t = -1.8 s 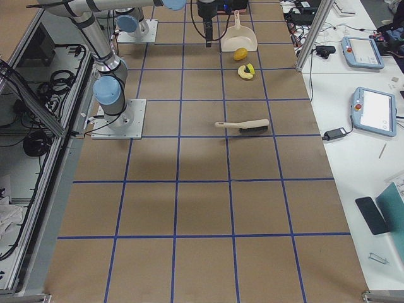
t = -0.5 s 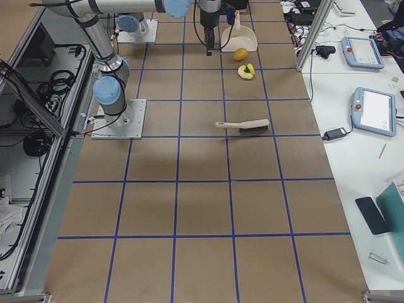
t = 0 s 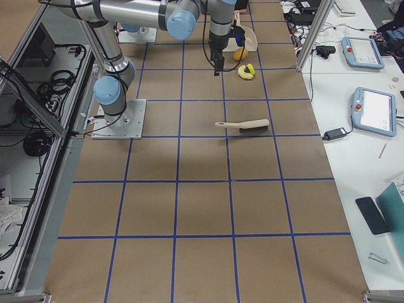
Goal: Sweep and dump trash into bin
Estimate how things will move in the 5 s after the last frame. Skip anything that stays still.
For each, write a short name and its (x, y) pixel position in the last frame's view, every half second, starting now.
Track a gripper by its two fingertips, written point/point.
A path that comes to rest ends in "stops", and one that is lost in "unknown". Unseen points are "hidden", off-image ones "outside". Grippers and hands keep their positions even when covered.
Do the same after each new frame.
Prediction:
beige hand brush with black bristles: (245, 126) (245, 126) (245, 126) (245, 126) (245, 126) (245, 126) (245, 126) (245, 125) (246, 124) (246, 116) (246, 103)
robot's left gripper: outside/(222, 1) (241, 5)/(228, 7) (244, 11)/(232, 12) (245, 14)/(232, 14) (245, 15)/(232, 15) (244, 17)/(231, 18) (243, 20)/(231, 20) (241, 21)/(233, 22) stops
robot's right gripper: (216, 68)/(220, 82) (225, 89)/(229, 103) (227, 105)/(231, 119) (227, 111)/(230, 125) (226, 116)/(229, 130) (225, 119)/(227, 132) (225, 121)/(227, 131) (225, 123)/(226, 130) (226, 124)/(227, 128) (232, 113)/(232, 117) (234, 93)/(235, 97)

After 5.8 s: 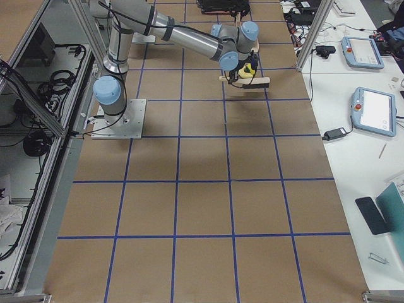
beige hand brush with black bristles: (247, 81) (245, 79) (244, 76) (242, 68) (239, 61) (237, 54) (235, 48) (234, 43) (233, 39) (233, 39) (236, 41)
orange-yellow oval toy food: hidden hidden hidden hidden (239, 51) (241, 46) (240, 41) (239, 37) stops
pale curved peel piece: (244, 73) (243, 72) (243, 71) (239, 65) (236, 59) (233, 50) (232, 45) (231, 40) stops
yellow-green sponge: (249, 69) (249, 69) (249, 68) (249, 62) (249, 57) (248, 51) (248, 45) (247, 41) (247, 37) stops
robot's right gripper: (229, 80)/(230, 84) (229, 77)/(229, 80) (226, 72)/(226, 75) (225, 67)/(225, 70) (224, 59)/(224, 62) (221, 51)/(220, 54) (218, 47)/(218, 50) (217, 40)/(217, 43) (216, 34)/(216, 37) (217, 34)/(216, 37) (218, 37)/(217, 40)

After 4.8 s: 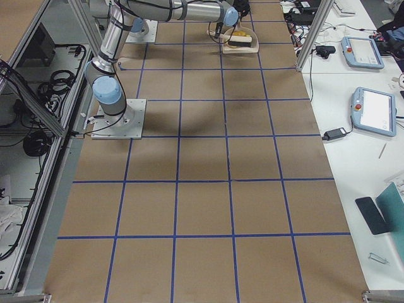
beige hand brush with black bristles: (233, 39) (240, 45) (249, 67) (250, 88) (248, 106) (246, 118) (247, 122) (246, 125) (246, 125) (242, 127) (240, 128)
beige dustpan: (241, 38) (242, 37) (244, 29) (245, 17) hidden hidden hidden hidden hidden hidden hidden
orange-yellow oval toy food: (238, 34) (239, 34) hidden (242, 14) hidden hidden hidden hidden hidden hidden hidden
pale curved peel piece: (231, 36) (234, 40) hidden (237, 20) hidden hidden hidden hidden hidden hidden hidden
yellow-green sponge: (247, 37) (249, 37) hidden (251, 16) hidden hidden hidden hidden hidden hidden hidden
robot's left gripper: (240, 22)/(236, 23) (241, 20)/(237, 21) (242, 18)/(237, 18) (241, 7)/(236, 7) outside outside outside outside outside outside outside
robot's right gripper: (217, 36)/(216, 39) (223, 41)/(222, 43) (232, 63)/(231, 66) (231, 86)/(231, 89) (227, 105)/(227, 109) (227, 117)/(227, 121) (227, 122)/(228, 126) (227, 123)/(227, 127) (226, 124)/(227, 128) (226, 124)/(227, 129) (228, 119)/(230, 132)

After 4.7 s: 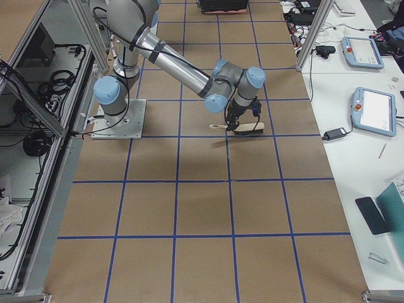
robot's right gripper: (227, 122)/(227, 130) (231, 116)/(232, 130) (234, 100)/(236, 114) (234, 73)/(237, 87) (231, 63)/(234, 75) (228, 57)/(232, 69) (225, 55)/(230, 67) (219, 45)/(225, 56) (217, 43)/(222, 54) stops

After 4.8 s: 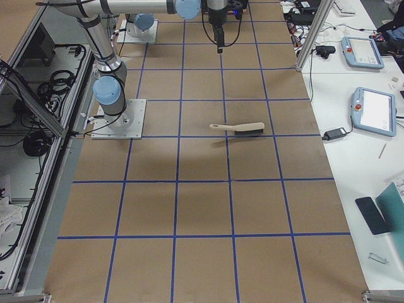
beige dustpan: hidden hidden hidden hidden (245, 17) (244, 27) (242, 34) (240, 36) stops
robot's left gripper: outside outside outside outside (242, 3)/(238, 4) (243, 13)/(238, 14) (243, 18)/(239, 18) (244, 18)/(239, 18) (244, 18)/(239, 18) (246, 16)/(238, 15) (246, 1)/(235, 2)

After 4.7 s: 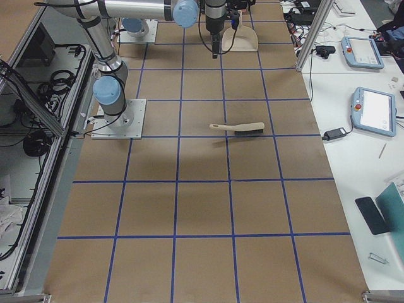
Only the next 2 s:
robot's left gripper: (248, 12)/(238, 12) outside outside outside outside

